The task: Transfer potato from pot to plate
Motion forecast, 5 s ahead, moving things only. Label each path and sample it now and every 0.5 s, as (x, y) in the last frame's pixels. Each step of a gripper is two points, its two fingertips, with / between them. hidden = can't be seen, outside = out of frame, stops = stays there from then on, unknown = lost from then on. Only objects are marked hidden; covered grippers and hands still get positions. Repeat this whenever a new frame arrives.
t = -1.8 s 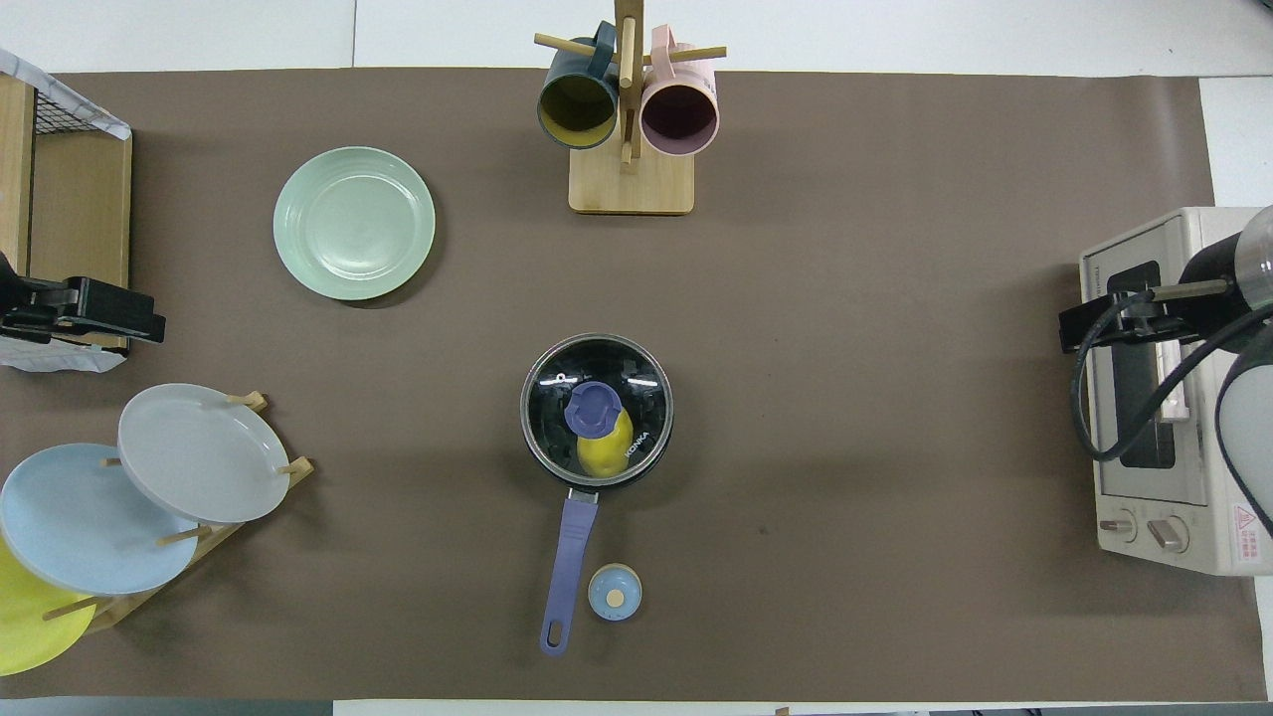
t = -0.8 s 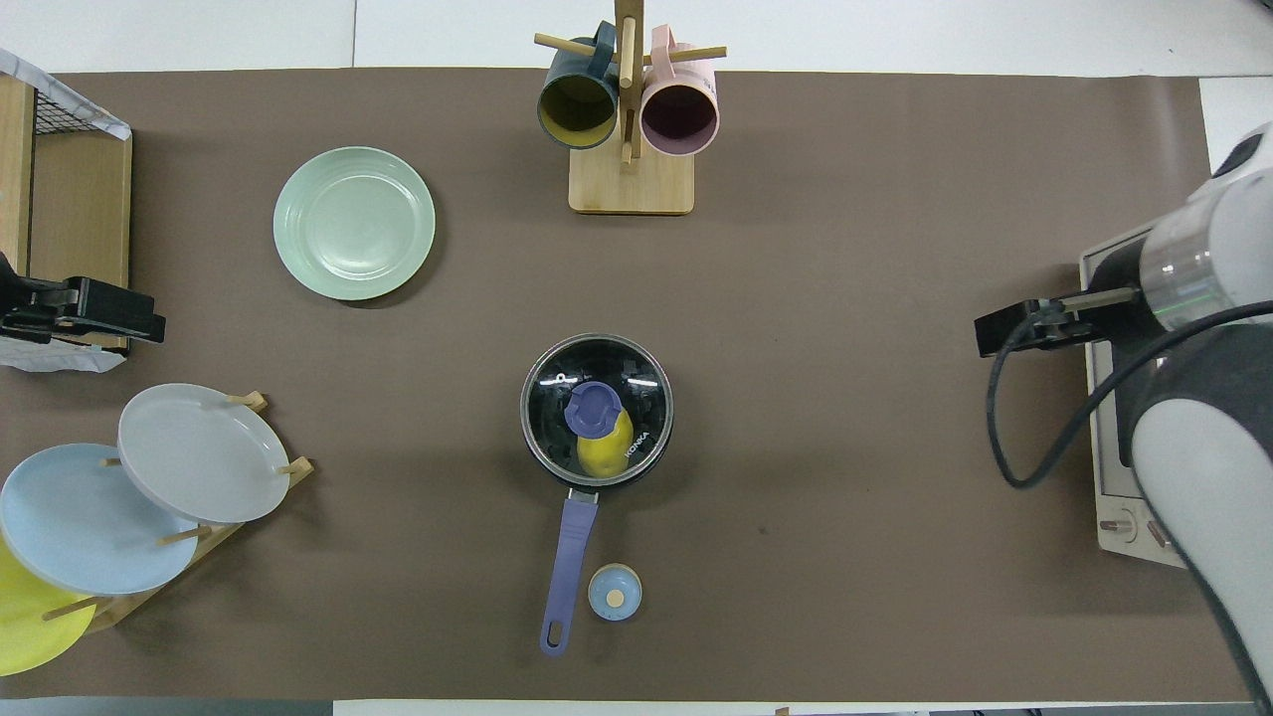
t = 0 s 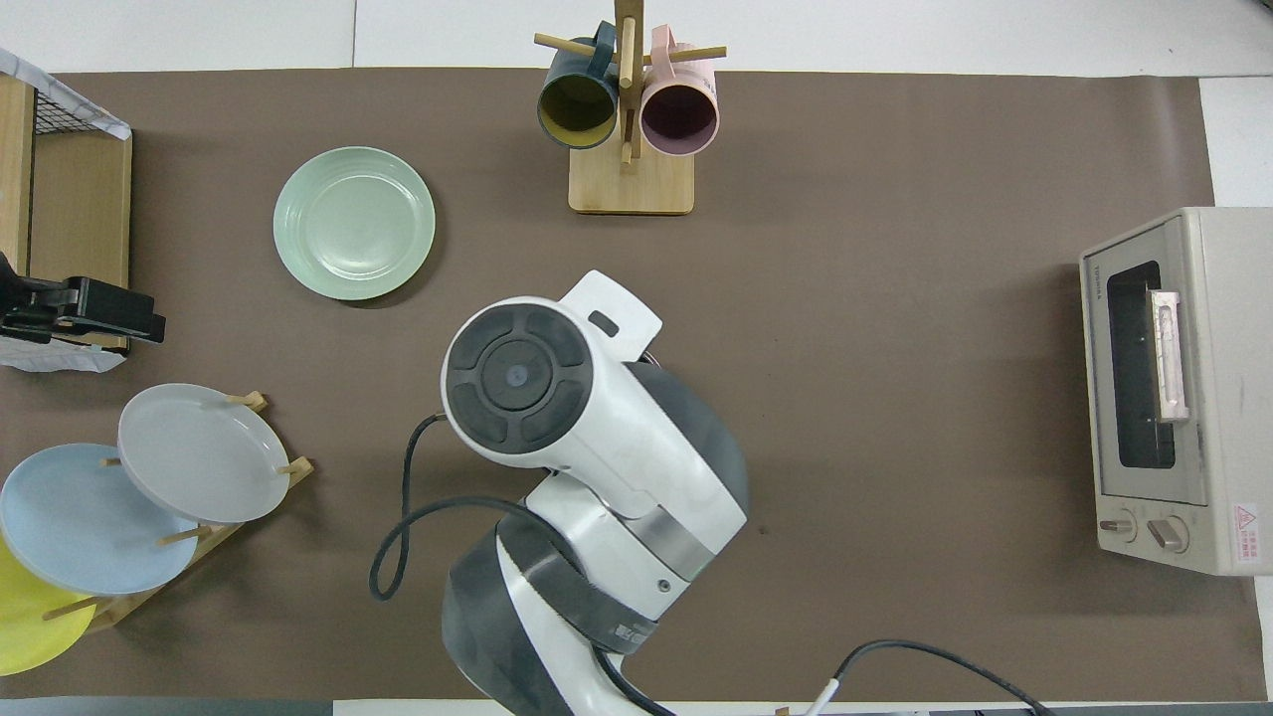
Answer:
glass lid with blue knob: hidden (597, 408) (597, 408) (597, 408) (597, 408) (597, 407) (618, 388) (701, 331) (842, 318) (893, 334) (903, 343)
robot's left gripper: (149, 326)/(42, 328) (149, 326)/(42, 328) (149, 326)/(42, 328) (149, 326)/(42, 328) (149, 326)/(42, 328) (153, 327)/(46, 329) (152, 327)/(45, 329) (156, 328)/(49, 329) (250, 325)/(144, 336) (406, 387)/(307, 397) (546, 410)/(462, 427)
robot's right gripper: (611, 395)/(523, 407) (610, 389)/(531, 410) (615, 386)/(540, 410) (609, 386)/(561, 402) (619, 384)/(554, 406) (610, 387)/(565, 402) (616, 374)/(571, 390) (739, 291)/(697, 315) (869, 273)/(831, 298) (906, 288)/(883, 303) (932, 292)/(865, 322)

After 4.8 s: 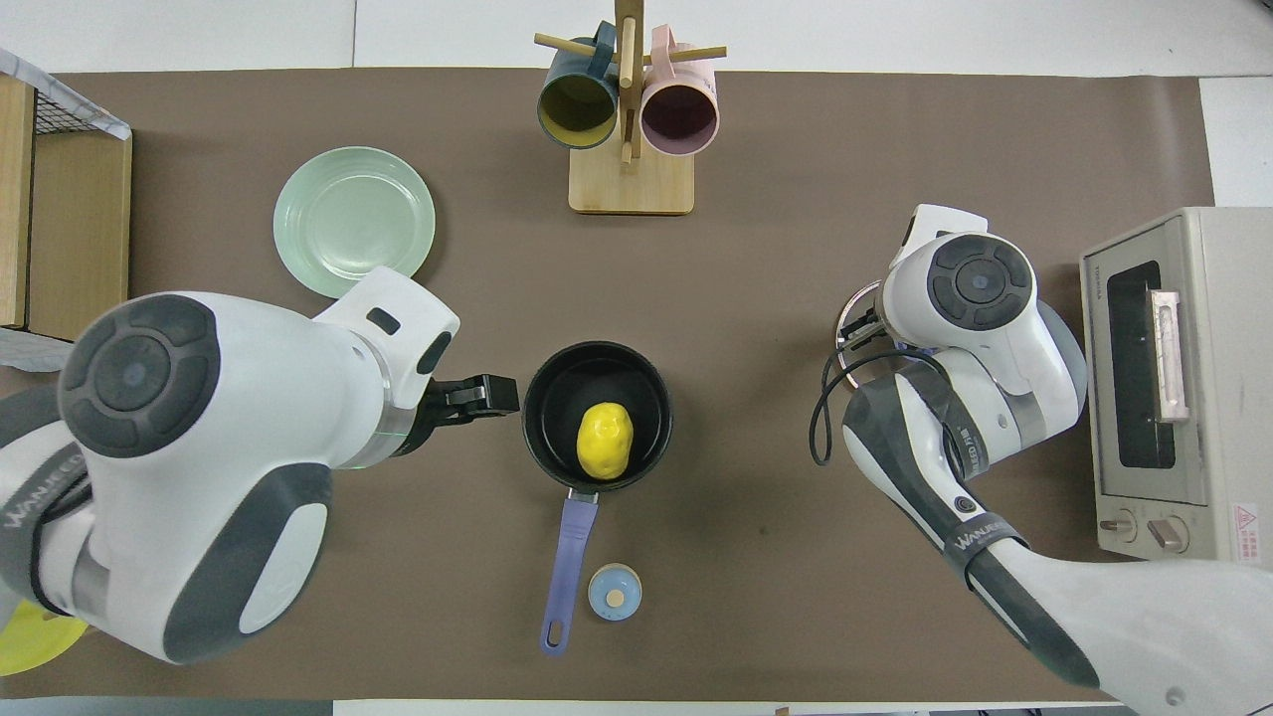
yellow potato: (605, 440) (605, 440) (605, 440) (605, 440) (605, 440) (594, 431) (546, 392) (442, 331) (329, 276) (339, 242) (346, 235)
robot's left gripper: (493, 400)/(402, 417) (597, 404)/(522, 425) (615, 408)/(544, 430) (629, 424)/(560, 446) (633, 427)/(568, 449) (624, 429)/(579, 445) (605, 390)/(556, 408) (450, 299)/(394, 317) (345, 257)/(291, 266) (359, 223)/(310, 229) (365, 223)/(316, 227)
robot's right gripper: (910, 296)/(869, 319) (984, 284)/(900, 311) (1134, 331)/(1025, 352) (1162, 334)/(1056, 345) (1154, 331)/(1047, 343) (1154, 331)/(1047, 343) (1163, 330)/(1056, 341) stops

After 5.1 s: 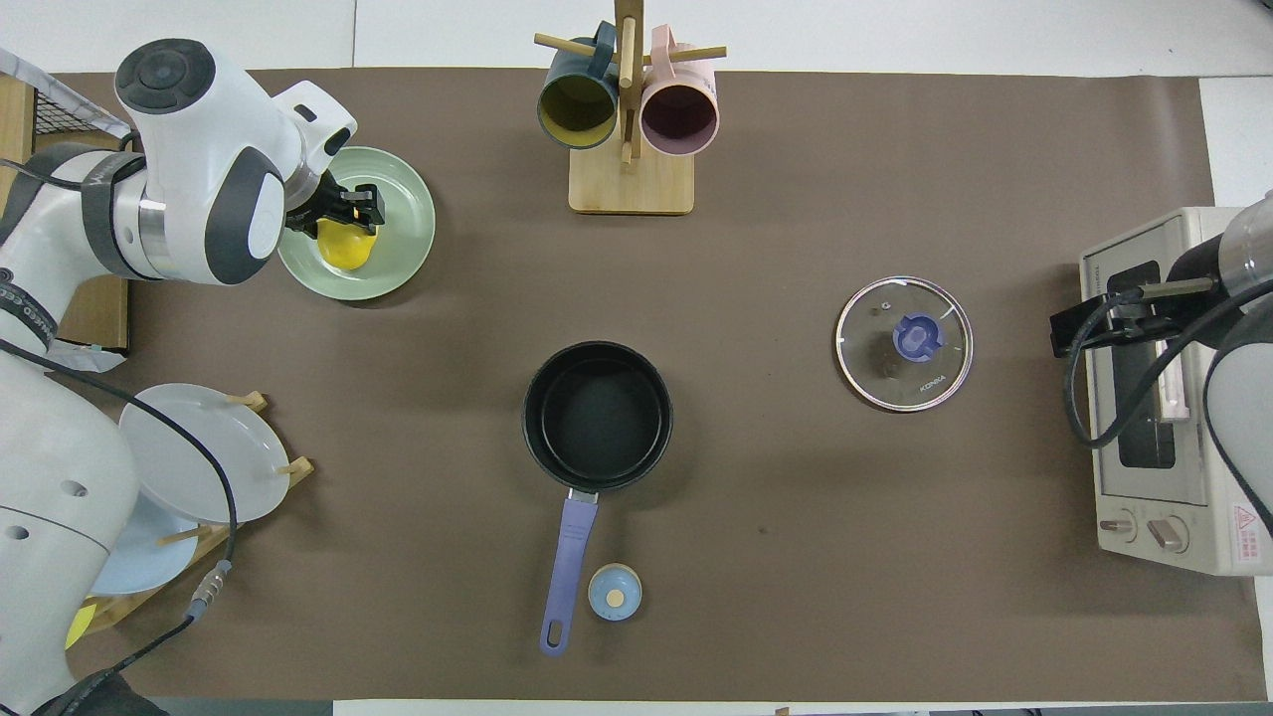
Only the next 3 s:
robot's left gripper: (366, 223)/(316, 227) (355, 196)/(279, 204) (239, 201)/(141, 217) (154, 272)/(37, 292) (183, 306)/(76, 325) (177, 267)/(70, 286) (192, 271)/(86, 290)

